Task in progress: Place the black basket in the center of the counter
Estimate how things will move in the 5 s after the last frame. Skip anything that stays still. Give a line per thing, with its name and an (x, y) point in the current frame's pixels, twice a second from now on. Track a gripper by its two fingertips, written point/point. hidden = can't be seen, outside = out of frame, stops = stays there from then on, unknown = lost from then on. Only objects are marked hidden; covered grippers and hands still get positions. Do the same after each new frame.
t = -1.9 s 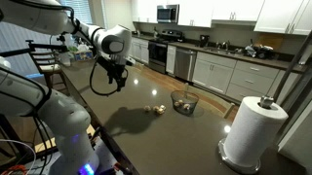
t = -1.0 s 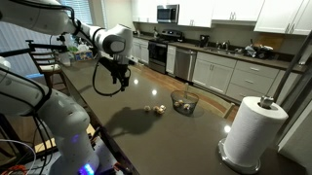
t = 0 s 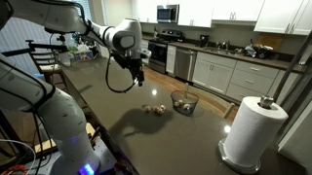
gripper: (140, 86)/(134, 80) (151, 83)/(147, 77) (161, 84)/(158, 78) (167, 89)/(166, 82) (172, 96)/(172, 89) (175, 102)/(175, 95) (178, 106)/(178, 99) (178, 109)/(179, 104) (179, 107)/(179, 106) (181, 102)/(181, 102) (181, 100)/(181, 100)

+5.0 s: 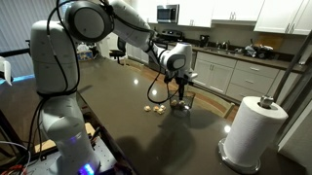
black wire mesh basket with garlic bulbs: (182, 100) (178, 94) (169, 91) (157, 89) (143, 87) (135, 88) (130, 91) stops
gripper: (181, 100)/(181, 100) (178, 95)/(178, 94) (171, 92)/(171, 91) (160, 90)/(160, 89) (149, 89)/(149, 89) (140, 90)/(140, 90) (138, 92)/(136, 89) (140, 92)/(134, 86) (142, 89)/(134, 83) (148, 87)/(140, 81) (152, 87)/(144, 82)

